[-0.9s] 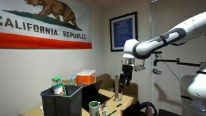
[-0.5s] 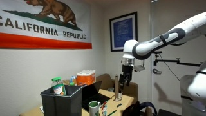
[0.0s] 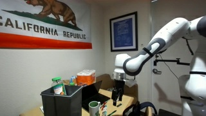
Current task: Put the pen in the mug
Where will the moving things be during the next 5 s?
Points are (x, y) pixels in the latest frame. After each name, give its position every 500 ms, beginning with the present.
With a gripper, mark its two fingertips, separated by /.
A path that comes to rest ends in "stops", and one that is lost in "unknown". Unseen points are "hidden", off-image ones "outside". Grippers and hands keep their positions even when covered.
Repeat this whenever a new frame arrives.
gripper: (120, 101)/(115, 105) outside outside outside outside outside outside outside outside (105, 100)/(104, 101) (109, 90)/(108, 90)

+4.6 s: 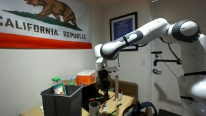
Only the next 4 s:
red marker pen: (99, 98) (100, 100) (101, 101) (102, 103) (103, 105) (102, 107) stops
gripper: (106, 97)/(106, 97) (109, 89)/(108, 89) (107, 96)/(107, 96) (107, 99)/(107, 100) (108, 102)/(107, 102) (108, 105)/(106, 106) (107, 103)/(100, 107) (103, 95)/(96, 98) (107, 80)/(100, 82)

